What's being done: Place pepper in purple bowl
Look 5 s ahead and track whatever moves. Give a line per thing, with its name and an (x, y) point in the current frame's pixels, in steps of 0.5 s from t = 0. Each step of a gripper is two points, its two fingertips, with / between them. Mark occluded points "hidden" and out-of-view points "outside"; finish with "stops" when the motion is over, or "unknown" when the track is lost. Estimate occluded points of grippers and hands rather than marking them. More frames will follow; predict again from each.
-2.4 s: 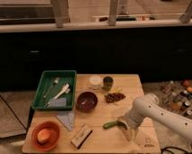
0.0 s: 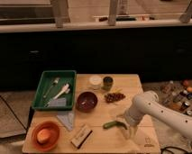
green pepper: (115, 124) (115, 124) (115, 124) (117, 124) (120, 123) (122, 123) (120, 121) (116, 119) (112, 116) (108, 114) (105, 112)
robot's right gripper: (130, 139)/(117, 119) (122, 137)/(110, 118) (118, 134)/(111, 122) (115, 128)/(115, 127) (118, 128)/(117, 127) (120, 124)/(119, 123) (119, 118)/(119, 117) (116, 114)/(115, 113) (113, 110)/(112, 108) (111, 105)/(110, 104) (108, 102)/(108, 101)

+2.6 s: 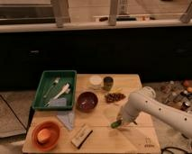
green pepper: (123, 123) (119, 121) (115, 118) (111, 116) (108, 113) (104, 111) (100, 109) (96, 106) (93, 104) (89, 102) (85, 99)
robot's right gripper: (120, 123)/(119, 122) (118, 117)/(117, 116) (115, 113)/(114, 112) (112, 108)/(111, 107) (110, 105)/(110, 104) (108, 102)/(107, 101) (104, 99)/(103, 98) (100, 97)/(99, 97) (96, 97)/(95, 96) (91, 98)/(90, 97) (86, 99)/(85, 98)

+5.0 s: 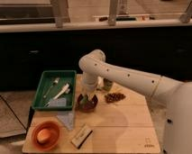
robot's right gripper: (86, 99)/(85, 98) (82, 100)/(81, 99) (80, 100)/(79, 99) (80, 100)/(79, 100) (80, 101)/(79, 101) (82, 103)/(81, 102) (83, 102)/(82, 102) (84, 103)/(83, 102) (86, 105)/(81, 102) (88, 106)/(81, 102) (89, 107)/(80, 102)

